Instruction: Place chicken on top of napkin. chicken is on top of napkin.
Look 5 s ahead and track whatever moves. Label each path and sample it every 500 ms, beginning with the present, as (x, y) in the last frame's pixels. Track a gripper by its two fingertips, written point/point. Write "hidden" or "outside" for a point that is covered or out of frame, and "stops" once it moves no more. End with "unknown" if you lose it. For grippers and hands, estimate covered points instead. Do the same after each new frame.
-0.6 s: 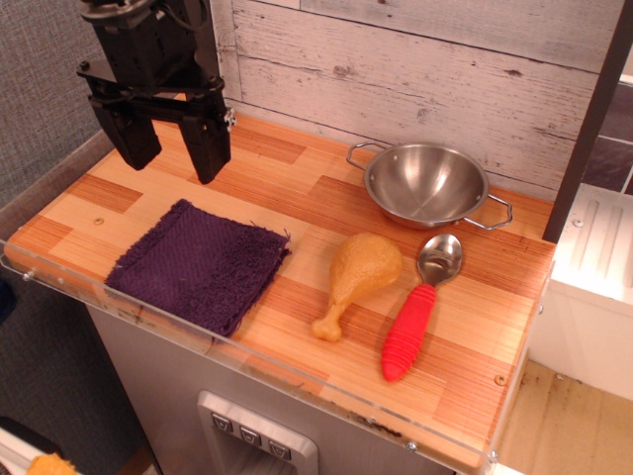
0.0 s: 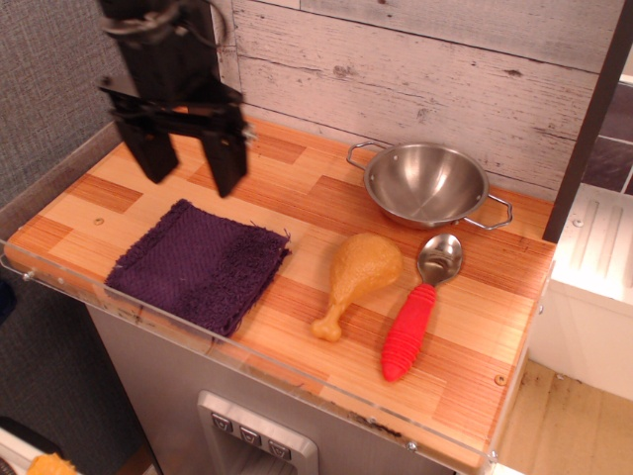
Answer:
toy chicken drumstick: (359, 276) (359, 276) (359, 276) (359, 276) (359, 276) (309, 236) (258, 195) (199, 212) (190, 233) (197, 241) (197, 241)
black robot gripper: (164, 175)/(228, 190) (213, 248)/(278, 269) (262, 322)/(329, 348) (293, 323)/(350, 346) (312, 332)/(345, 347) (256, 295)/(289, 310) (200, 259)/(233, 273) (145, 270)/(177, 283) (140, 284)/(169, 296) (139, 268)/(185, 282) (119, 239)/(184, 258)

